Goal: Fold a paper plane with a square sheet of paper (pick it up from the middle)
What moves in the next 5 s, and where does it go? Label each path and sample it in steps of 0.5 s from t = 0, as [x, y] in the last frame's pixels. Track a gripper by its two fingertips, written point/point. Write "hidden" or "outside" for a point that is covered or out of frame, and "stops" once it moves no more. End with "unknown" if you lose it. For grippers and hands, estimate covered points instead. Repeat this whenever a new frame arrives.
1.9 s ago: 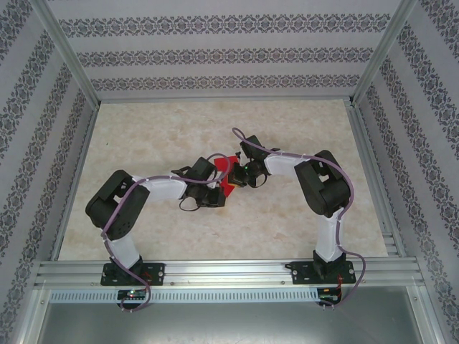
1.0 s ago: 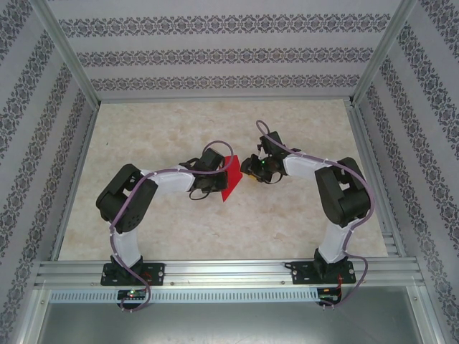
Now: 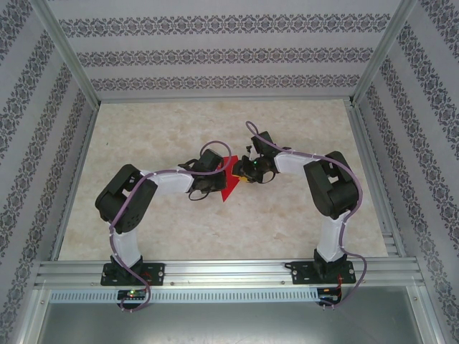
red folded paper: [229, 174] [228, 172] [231, 172] [233, 171] [235, 173] [237, 174] [240, 176] [243, 178] [246, 180] stops
robot's left gripper: [222, 185]/[222, 185] [213, 181]/[220, 179] [202, 180]/[217, 180] [208, 175]/[220, 180] [216, 180]/[226, 187] [222, 185]/[225, 188] [224, 186]/[225, 187] [227, 188]/[228, 188] [231, 184]/[231, 184] [232, 187]/[233, 188] [232, 187]/[233, 187]
robot's right gripper: [233, 175]/[238, 178] [234, 176]/[234, 176] [229, 176]/[229, 176] [234, 173]/[234, 173] [234, 173]/[234, 173] [231, 171]/[232, 173] [232, 161]/[242, 170] [236, 174]/[248, 181] [237, 172]/[249, 179] [239, 178]/[250, 184] [240, 176]/[251, 182]

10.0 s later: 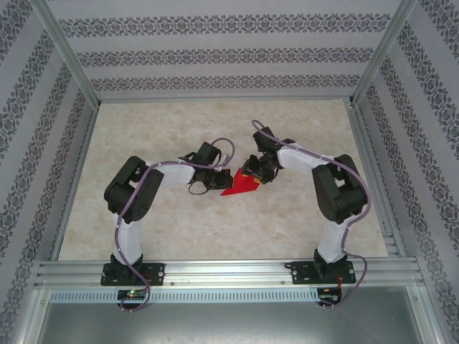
robot's right gripper: [245, 175]/[254, 180] [241, 174]/[241, 174] [237, 178]/[237, 178] [239, 184]/[239, 184] [237, 178]/[237, 178] [250, 174]/[250, 174] [243, 169]/[243, 169] [243, 174]/[243, 174] [268, 164]/[268, 164] [248, 173]/[248, 173] [264, 168]/[264, 168]

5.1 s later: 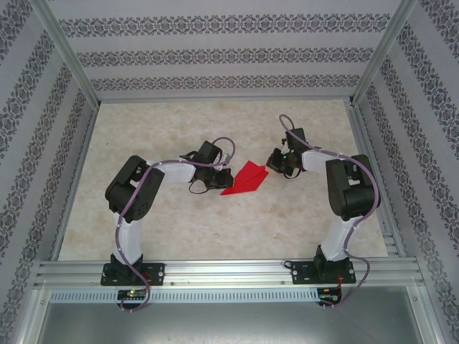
robot's left gripper: [231, 187]/[231, 187] [231, 187]/[231, 187] [231, 187]/[231, 187] [231, 190]/[234, 189] [227, 193]/[230, 192] [226, 193]/[228, 192] [220, 196]/[221, 196] [228, 187]/[228, 187] [225, 191]/[225, 191] stops
robot's right gripper: [267, 166]/[267, 166] [237, 173]/[237, 173] [237, 179]/[237, 179] [237, 179]/[237, 179] [237, 179]/[237, 179] [237, 179]/[237, 179] [237, 179]/[237, 179] [237, 179]/[237, 179] [237, 179]/[237, 179] [237, 178]/[237, 178] [225, 181]/[226, 181]

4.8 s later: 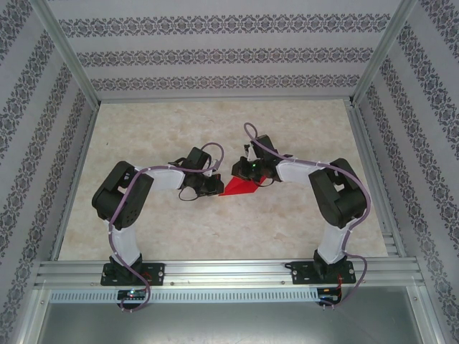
robot's left gripper: [222, 193]/[223, 193] [222, 193]/[222, 193] [222, 193]/[222, 193] [222, 193]/[222, 193] [221, 193]/[222, 193] [221, 193]/[222, 193] [218, 179]/[227, 177] [202, 175]/[221, 172] [185, 169]/[208, 164] [178, 167]/[200, 161] [180, 168]/[201, 162]
robot's right gripper: [231, 175]/[232, 175] [225, 185]/[225, 185] [228, 187]/[228, 187] [228, 187]/[228, 187] [247, 178]/[247, 178] [271, 169]/[271, 169] [253, 170]/[261, 175] [243, 177]/[249, 182] [239, 174]/[245, 181] [244, 178]/[250, 186] [238, 174]/[242, 178]

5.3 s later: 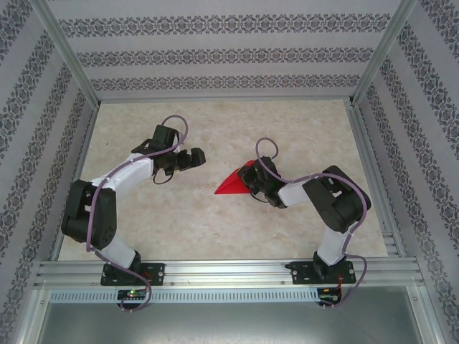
red folded paper: [241, 178] [235, 165] [230, 152] [227, 150] [226, 151] [199, 151] [192, 160] [192, 167] [193, 168] [196, 170] [202, 173]
robot's left gripper: [181, 168]/[201, 161] [200, 168]/[214, 158] [213, 161]/[219, 153] [219, 157]/[221, 154] [219, 157]/[219, 157] [198, 156]/[200, 156] [184, 164]/[184, 165] [201, 170]/[214, 169] [159, 163]/[180, 154] [146, 173]/[167, 160] [148, 172]/[169, 159]
robot's right gripper: [238, 173]/[239, 174] [235, 151]/[235, 151] [227, 145]/[227, 146] [224, 147]/[224, 148] [231, 143]/[234, 150] [254, 145]/[270, 153] [262, 155]/[279, 163] [258, 161]/[275, 169] [200, 167]/[211, 169] [183, 174]/[191, 175] [199, 186]/[207, 185]

